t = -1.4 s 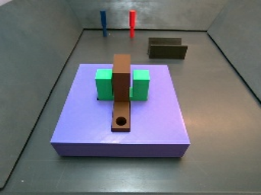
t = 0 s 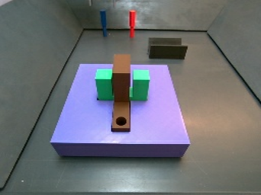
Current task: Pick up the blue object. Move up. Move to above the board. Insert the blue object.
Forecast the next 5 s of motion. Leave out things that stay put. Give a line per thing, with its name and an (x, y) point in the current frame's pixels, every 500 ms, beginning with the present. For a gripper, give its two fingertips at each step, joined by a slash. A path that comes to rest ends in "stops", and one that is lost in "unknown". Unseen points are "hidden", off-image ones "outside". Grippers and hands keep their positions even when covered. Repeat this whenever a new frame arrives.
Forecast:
blue peg: (104, 23) (104, 23) (104, 23) (104, 23) (103, 23) (102, 23) (101, 23) (100, 20) (98, 4) hidden hidden
gripper: (113, 7)/(91, 5) (109, 9)/(88, 7) (114, 11)/(93, 9) (113, 14)/(92, 11) (107, 17)/(98, 16) (107, 17)/(97, 16) (105, 17)/(96, 16) (104, 17)/(95, 16) outside outside outside

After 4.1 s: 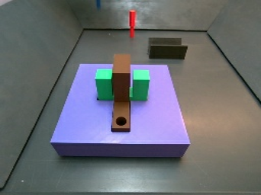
blue peg: (98, 1) hidden hidden hidden hidden (122, 4) (119, 41) (118, 79) (121, 94) (124, 99) (125, 96)
gripper: outside outside outside outside outside outside (132, 23)/(101, 23) (131, 73)/(103, 72) (136, 91)/(110, 89) (137, 92)/(111, 91) (138, 89)/(112, 88)

